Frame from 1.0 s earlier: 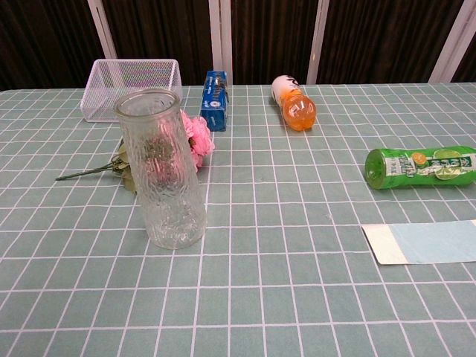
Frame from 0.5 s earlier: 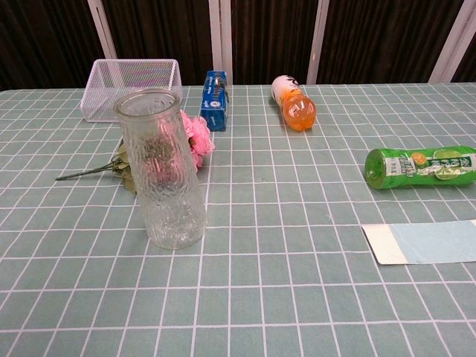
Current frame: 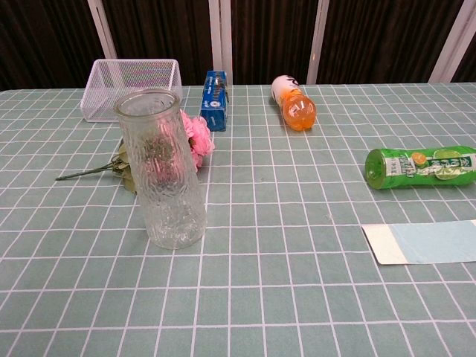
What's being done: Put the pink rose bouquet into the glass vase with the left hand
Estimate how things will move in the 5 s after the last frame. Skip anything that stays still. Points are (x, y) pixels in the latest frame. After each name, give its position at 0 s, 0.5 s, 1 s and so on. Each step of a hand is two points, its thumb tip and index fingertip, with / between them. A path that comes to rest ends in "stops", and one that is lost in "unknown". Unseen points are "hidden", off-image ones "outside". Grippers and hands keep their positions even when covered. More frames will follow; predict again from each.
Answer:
pink rose bouquet: (154, 152) (154, 152) (154, 152) (154, 152) (158, 151) (163, 143) (159, 127) (115, 49) (19, 4) (109, 4) (144, 5)
left robot hand: outside outside (37, 149)/(54, 89) (109, 168)/(124, 111) (146, 177)/(160, 130) (159, 169)/(172, 138) (156, 152)/(169, 124) (119, 82)/(126, 46) outside outside outside

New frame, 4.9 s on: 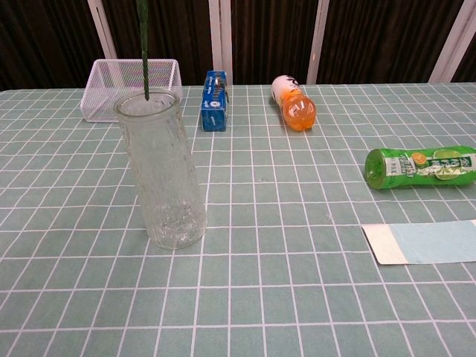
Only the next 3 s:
pink rose bouquet: (142, 4) (151, 11) (171, 41) (162, 63) (153, 65) stops
left robot hand: outside outside (187, 43)/(175, 22) (157, 94)/(156, 49) (93, 113)/(128, 51) (38, 135)/(94, 49) outside

